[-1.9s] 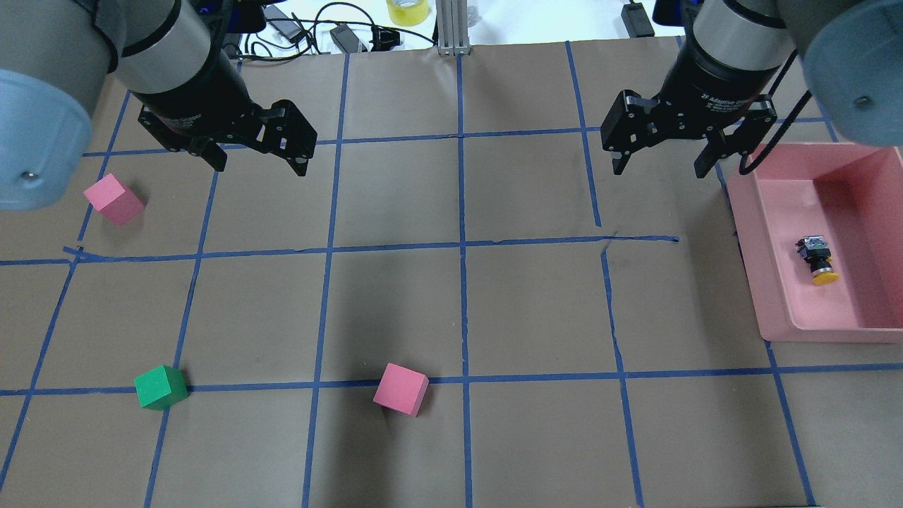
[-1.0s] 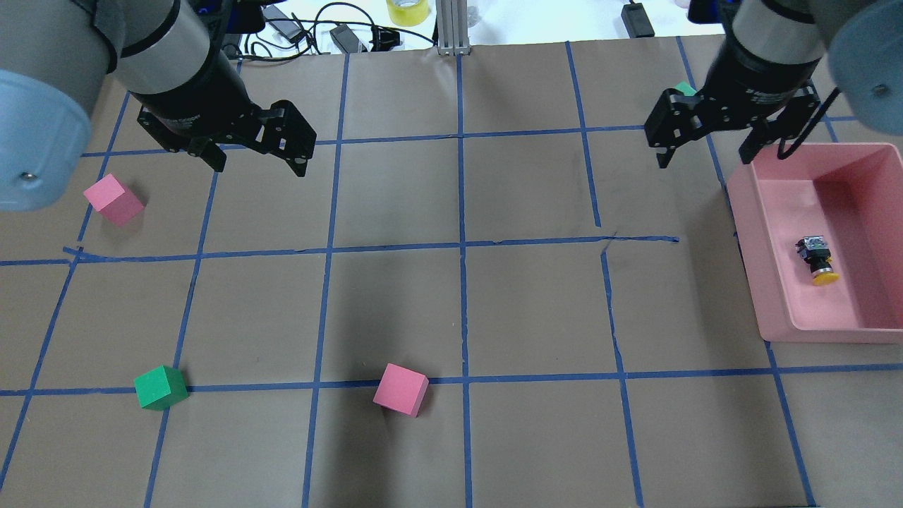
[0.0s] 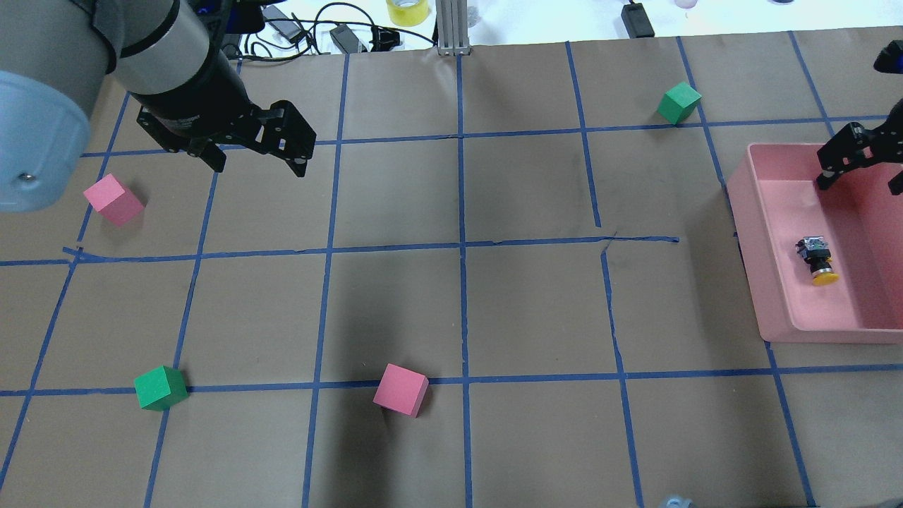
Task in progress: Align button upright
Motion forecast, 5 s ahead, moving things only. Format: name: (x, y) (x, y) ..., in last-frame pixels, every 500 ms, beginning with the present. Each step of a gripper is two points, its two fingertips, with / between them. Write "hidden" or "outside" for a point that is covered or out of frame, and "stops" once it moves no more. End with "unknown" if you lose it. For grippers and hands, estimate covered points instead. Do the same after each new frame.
black push button with yellow cap: (817, 260) (817, 260) (817, 260) (817, 260) (818, 260) (825, 261) (831, 259) (830, 240) (814, 195) (767, 156) (624, 180)
robot's right gripper: (818, 201)/(880, 203) (810, 230)/(866, 230) (803, 236)/(858, 237) (801, 239)/(854, 239) (795, 242)/(847, 242) (793, 244)/(844, 245) (804, 249)/(827, 250) (816, 232)/(840, 231) (810, 172)/(837, 168) (678, 139)/(705, 135) (547, 167)/(573, 170)

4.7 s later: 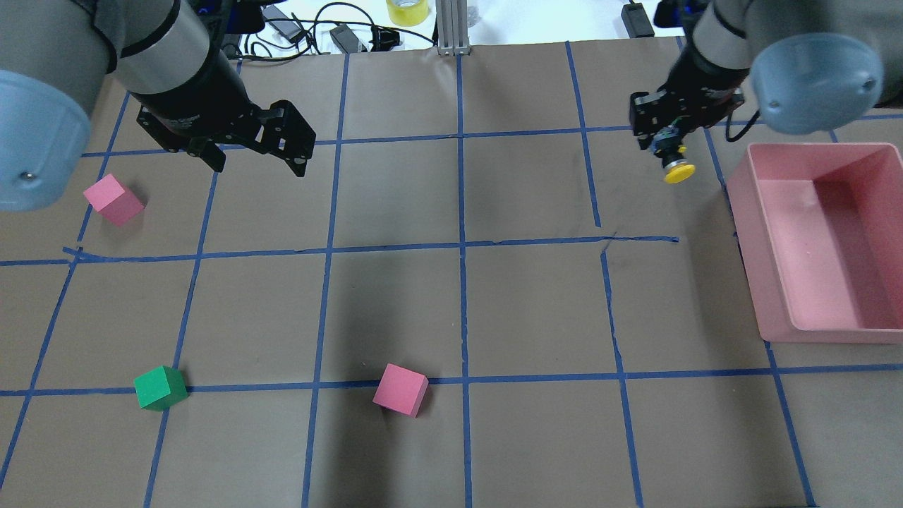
black push button with yellow cap: (673, 157) (589, 197) (506, 237) (443, 270) (447, 275) stops
robot's left gripper: (225, 166)/(300, 170) (225, 166)/(300, 170) (225, 166)/(300, 169) (226, 167)/(300, 170) (226, 167)/(300, 170) (226, 167)/(300, 169) (225, 166)/(299, 169) (224, 166)/(298, 169) (223, 165)/(298, 168) (226, 162)/(300, 165) (252, 177)/(319, 181)
robot's right gripper: (616, 148)/(642, 147) (499, 195)/(523, 199) (436, 244)/(458, 246) (431, 256)/(453, 256) (434, 261)/(456, 261) (439, 265)/(461, 265) (433, 267)/(467, 266) (440, 242)/(492, 241) (543, 205)/(604, 208) (607, 143)/(680, 149) (591, 106)/(671, 110)

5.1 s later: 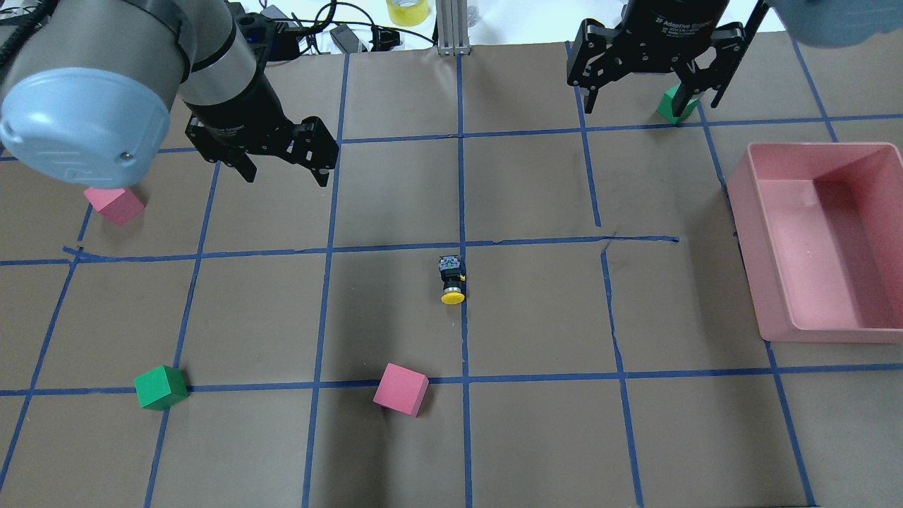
black push button with yellow cap: (451, 279) (451, 279) (451, 279) (451, 279) hidden hidden hidden (451, 279) hidden hidden (442, 233)
robot's left gripper: (255, 178)/(322, 181) (297, 182)/(361, 179) (352, 202)/(412, 192) (376, 230)/(432, 216) (407, 267)/(460, 254) (431, 293)/(482, 287) (433, 291)/(482, 289) (430, 289)/(472, 287) (439, 276)/(458, 275) (423, 238)/(441, 235) (431, 235)/(448, 226)
robot's right gripper: (590, 107)/(670, 110) (593, 94)/(674, 93) (598, 96)/(679, 94) (599, 97)/(680, 95) (598, 103)/(678, 102) stops

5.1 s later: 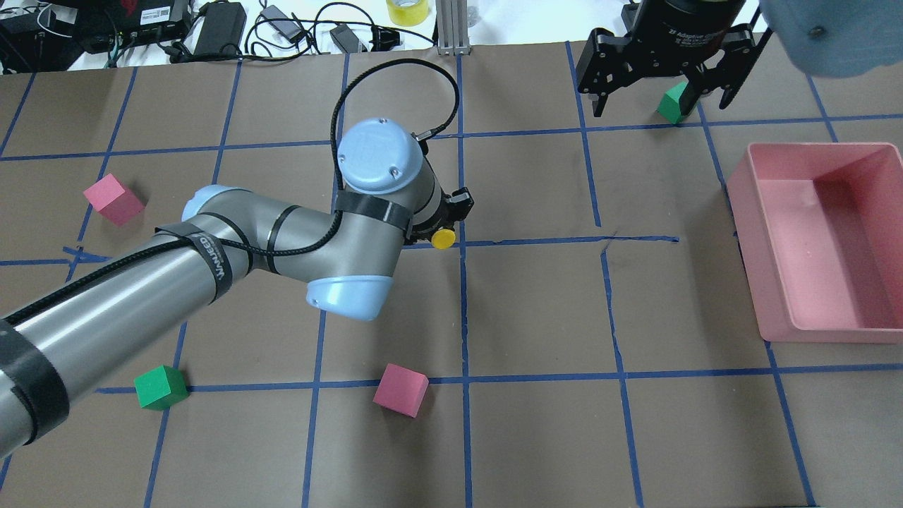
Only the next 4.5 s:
black push button with yellow cap: (442, 233) (456, 246) (457, 241) (461, 237) (464, 233) (467, 226) stops
robot's left gripper: (438, 240)/(454, 228) (458, 256)/(468, 239) (456, 244)/(463, 226) (464, 240)/(470, 223) (465, 243)/(470, 227) (454, 235)/(466, 202) (408, 201)/(429, 152) (318, 195)/(366, 155) (228, 172)/(300, 155) (209, 161)/(286, 149)

